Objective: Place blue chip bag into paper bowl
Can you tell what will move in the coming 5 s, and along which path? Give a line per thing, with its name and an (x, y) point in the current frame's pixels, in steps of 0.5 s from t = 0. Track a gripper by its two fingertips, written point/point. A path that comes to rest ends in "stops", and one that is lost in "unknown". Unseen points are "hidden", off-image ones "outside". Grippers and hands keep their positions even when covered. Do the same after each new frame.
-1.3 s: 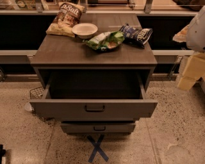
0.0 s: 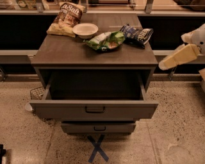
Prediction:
blue chip bag: (136, 35) (136, 35) (136, 35) (136, 35) (136, 35) (136, 35) (136, 35) (136, 35) (133, 34) (130, 32) (127, 29)
robot gripper: (161, 68)/(160, 63) (144, 53)/(145, 49) (128, 39)/(129, 35) (130, 41)/(131, 36) (133, 42)/(134, 38) (134, 44)/(135, 38) (132, 44)/(134, 37) (131, 44)/(133, 36) (130, 43)/(133, 34) (131, 41)/(134, 35) (130, 36)/(131, 32)

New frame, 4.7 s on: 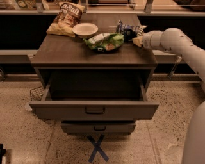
blue chip bag: (130, 32) (125, 26) (119, 19) (113, 16) (105, 14) (97, 13) (90, 15) (84, 18) (83, 22) (83, 24) (83, 24)
robot gripper: (132, 40)/(134, 36) (129, 32)/(130, 29) (125, 22)/(126, 20) (119, 19)/(120, 16) (111, 17)/(113, 14) (104, 16)/(105, 13) (97, 17)/(98, 15) (92, 20)/(93, 17) (89, 22)/(91, 19) (87, 23)/(90, 17) (91, 21)/(94, 15)

